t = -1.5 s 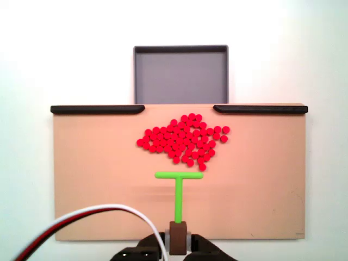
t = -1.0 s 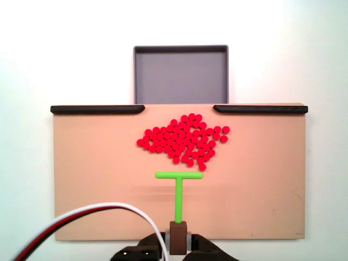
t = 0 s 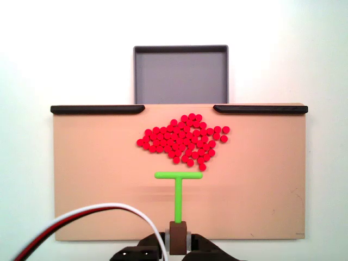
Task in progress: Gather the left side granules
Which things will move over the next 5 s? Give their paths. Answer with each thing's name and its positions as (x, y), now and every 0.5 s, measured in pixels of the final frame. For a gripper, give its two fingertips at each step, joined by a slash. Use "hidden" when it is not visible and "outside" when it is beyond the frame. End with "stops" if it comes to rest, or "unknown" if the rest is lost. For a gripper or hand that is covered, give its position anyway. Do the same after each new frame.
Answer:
green T-shaped pusher with brown handle: (178, 211) (178, 211) (178, 211) (177, 211) (176, 211) (166, 212) (154, 214) (142, 216) (130, 220) (117, 225) (109, 213)
black robot gripper: (166, 234)/(190, 235) (166, 234)/(190, 235) (165, 234)/(190, 235) (164, 234)/(189, 235) (163, 234)/(188, 235) (152, 234)/(176, 237) (138, 234)/(162, 239) (124, 235)/(148, 242) (110, 235)/(133, 247) (95, 234)/(115, 250) (85, 220)/(103, 239)

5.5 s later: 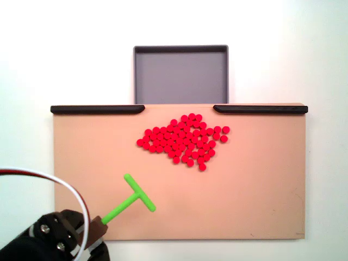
green T-shaped pusher with brown handle: (113, 216) (103, 208) (93, 197) (88, 173) (90, 163) (92, 157) (96, 157) (100, 159) (100, 158) (97, 156) (98, 153)
black robot gripper: (85, 219)/(102, 240) (76, 208)/(90, 231) (67, 194)/(78, 218) (62, 171)/(72, 193) (65, 159)/(73, 182) (67, 152)/(75, 174) (72, 150)/(78, 173) (76, 151)/(81, 173) (76, 151)/(81, 173) (74, 147)/(79, 170) (75, 145)/(80, 167)

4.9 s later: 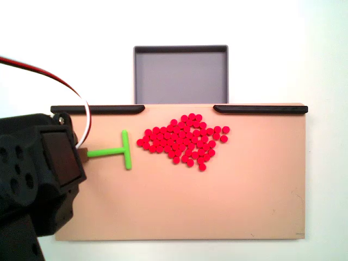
green T-shaped pusher with brown handle: (98, 153) (99, 153) (98, 150) (98, 150) (100, 150) (108, 148) (115, 147) (122, 146) (126, 145) stops
black robot gripper: (75, 145)/(79, 167) (76, 145)/(80, 167) (76, 142)/(80, 164) (76, 142)/(80, 164) (77, 141)/(82, 164) (86, 139)/(90, 161) (94, 138)/(97, 160) (102, 136)/(105, 158) (106, 136)/(109, 157) stops

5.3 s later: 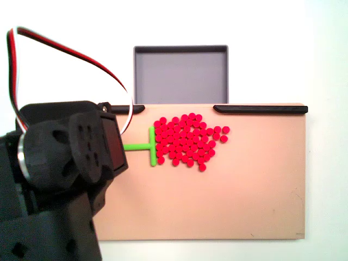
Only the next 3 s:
green T-shaped pusher with brown handle: (126, 147) (104, 166) (99, 192) (154, 193) (174, 194) stops
black robot gripper: (107, 138)/(108, 159) (81, 160)/(87, 182) (72, 196)/(86, 217) (137, 210)/(158, 218) (161, 215)/(186, 217) stops

